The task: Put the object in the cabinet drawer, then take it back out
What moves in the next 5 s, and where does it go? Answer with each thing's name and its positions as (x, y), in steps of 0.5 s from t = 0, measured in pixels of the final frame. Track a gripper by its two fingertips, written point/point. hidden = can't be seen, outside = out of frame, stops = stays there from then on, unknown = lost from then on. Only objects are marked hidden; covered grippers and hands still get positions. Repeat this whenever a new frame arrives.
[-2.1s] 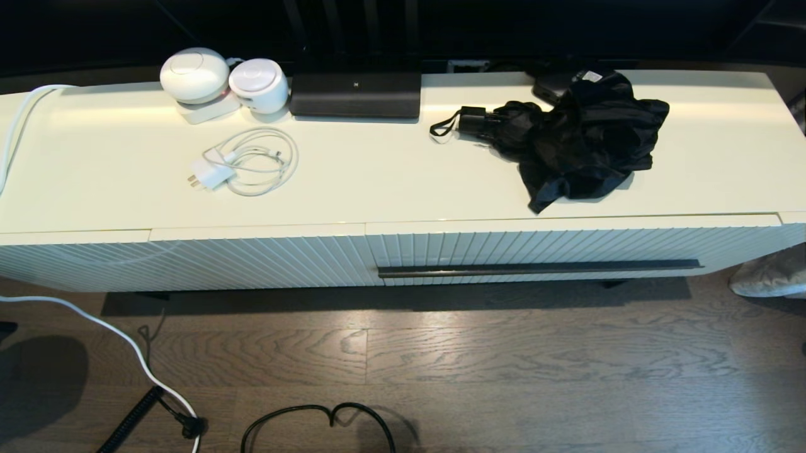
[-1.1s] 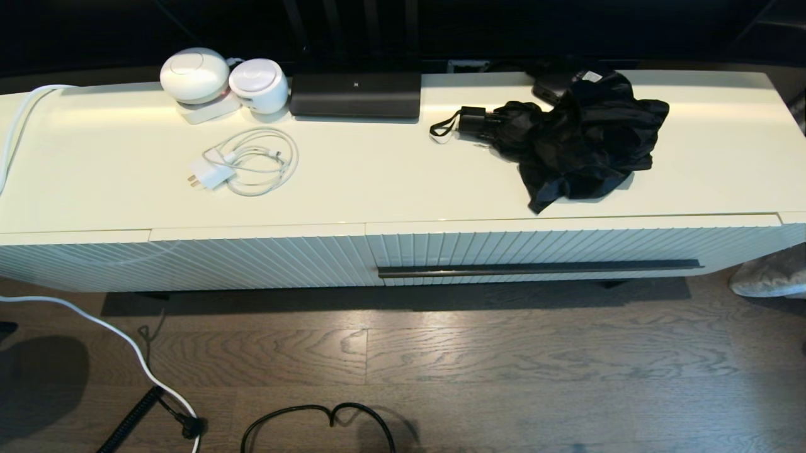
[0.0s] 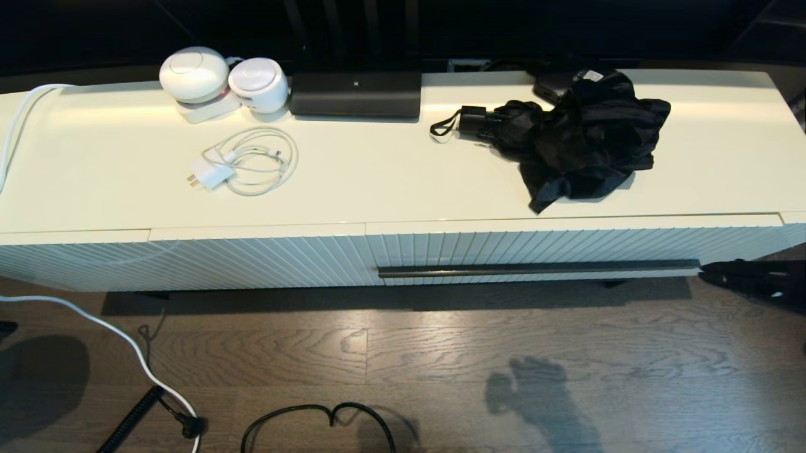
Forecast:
robot's right gripper: (698, 275)/(699, 273) (606, 303)/(606, 301) (568, 331)/(570, 291) (563, 351)/(566, 292) (550, 360)/(555, 297) (540, 361)/(545, 299) (537, 352)/(543, 291) (536, 344)/(543, 282) (532, 339)/(541, 279) stops

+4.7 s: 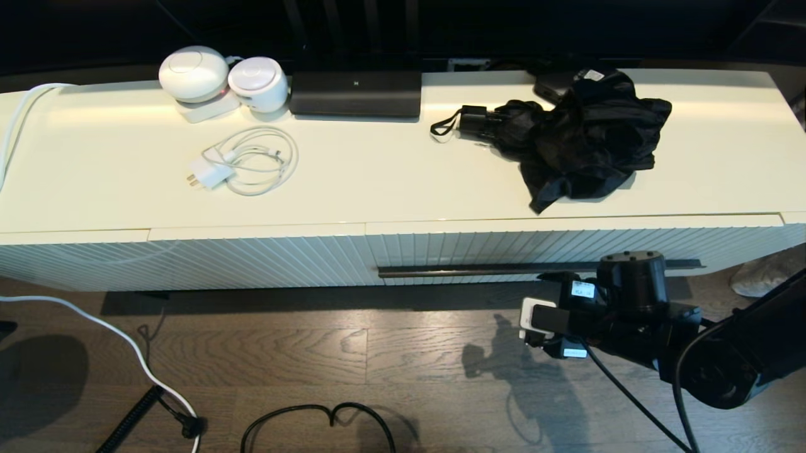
robot's right gripper: (528, 337)/(538, 279) (528, 330)/(538, 274) (528, 323)/(539, 266) (522, 321)/(534, 265) (520, 322)/(532, 268) (521, 328)/(532, 273) (527, 340)/(537, 283) (534, 357)/(541, 298) (544, 372)/(550, 309) (569, 377)/(573, 321) (608, 346)/(609, 343)

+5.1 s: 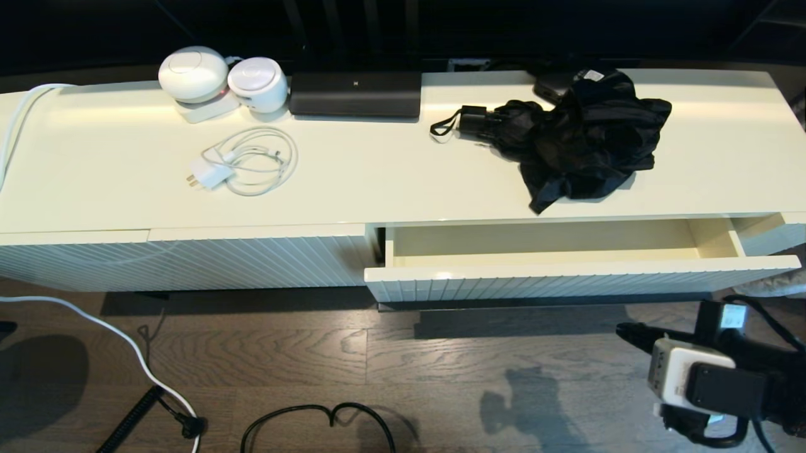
white drawer with black handle: (565, 262) (565, 262) (565, 262) (565, 262) (565, 262) (565, 262) (565, 262) (566, 262) (567, 268) (568, 274) (571, 281)
robot's right gripper: (616, 335)/(617, 333) (645, 266)/(645, 264) (596, 249)/(597, 247) (577, 246)/(578, 245) (572, 245)/(573, 244) (569, 240)/(569, 238) (564, 238)/(565, 236) (564, 242)/(564, 240) (573, 257)/(573, 256) (575, 281)/(575, 280) (587, 307)/(587, 306)

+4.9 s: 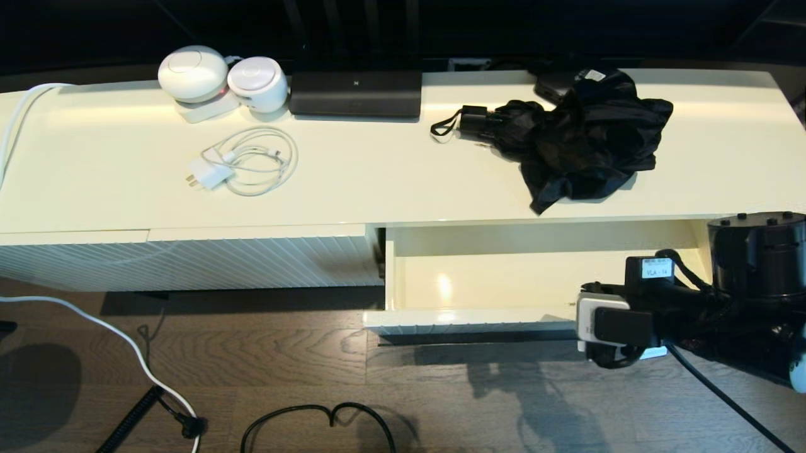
white drawer with black handle: (570, 281) (572, 288) (574, 297) stops
robot's right gripper: (584, 303)/(584, 301) (598, 327)/(598, 325) (605, 352)/(605, 350) (612, 367)/(612, 365) (619, 362)/(619, 360) (650, 293)/(651, 291) (667, 253)/(687, 208) (613, 230)/(636, 150) (591, 200)/(600, 120) (588, 204)/(599, 122) (574, 190)/(585, 110)

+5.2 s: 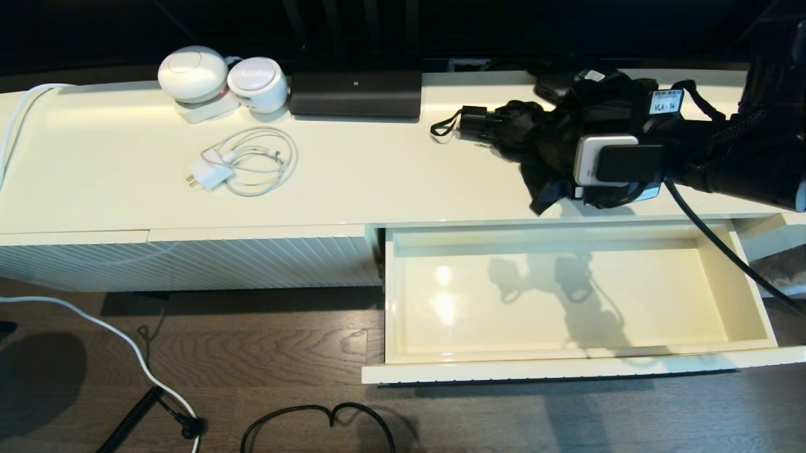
black folding umbrella: (570, 138) (570, 138) (570, 138) (569, 140) (568, 144) (576, 147) (607, 149) (642, 163) (689, 228) (709, 295) (683, 318)
robot's right gripper: (570, 184)/(581, 105) (566, 187)/(575, 114) (564, 184)/(573, 111) (566, 172)/(572, 124) (566, 163)/(568, 146) (576, 158)/(578, 144) (604, 140)/(606, 128) (649, 168)/(650, 154) (715, 235)/(715, 220) (732, 298)/(732, 283) (712, 329)/(711, 316)

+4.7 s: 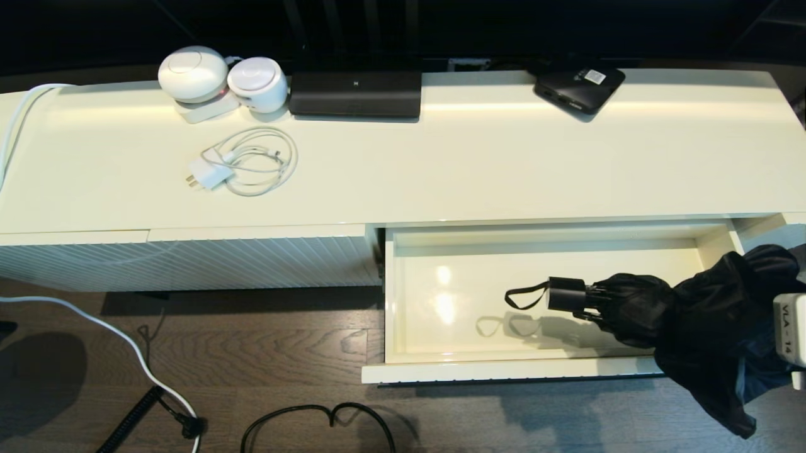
black folding umbrella: (705, 326) (663, 311) (618, 283) (592, 262) (575, 264) (564, 275) (562, 285) stops
robot's right gripper: (725, 326)/(725, 312) (691, 318)/(690, 305) (638, 283)/(639, 272) (610, 261)/(611, 251) (587, 260)/(588, 251) (581, 270)/(582, 262) (575, 286)/(581, 242) (578, 280)/(587, 215) (610, 275)/(619, 216) (657, 306)/(657, 304) (630, 366)/(630, 364)

